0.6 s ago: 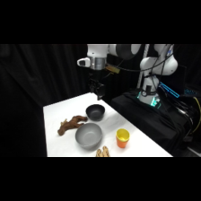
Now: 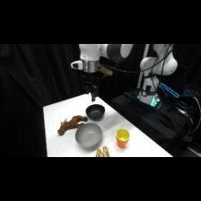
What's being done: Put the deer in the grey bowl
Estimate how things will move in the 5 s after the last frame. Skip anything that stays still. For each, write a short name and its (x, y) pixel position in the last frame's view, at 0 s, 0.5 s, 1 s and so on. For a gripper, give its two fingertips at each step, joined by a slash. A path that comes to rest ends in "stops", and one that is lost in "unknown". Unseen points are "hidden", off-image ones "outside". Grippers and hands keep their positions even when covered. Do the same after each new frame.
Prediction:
brown plush deer: (72, 125) (72, 125) (72, 125) (72, 125) (72, 125) (72, 125) (70, 124) (66, 120) (62, 114) (74, 121) (81, 126)
robot gripper: (94, 101)/(88, 94) (83, 106)/(78, 98) (72, 112)/(69, 103) (68, 118)/(66, 108) (70, 124)/(68, 114) (71, 128)/(69, 120) (69, 126)/(68, 122) (67, 123)/(66, 119) (63, 117)/(63, 113) (77, 123)/(75, 119) (85, 127)/(83, 123)

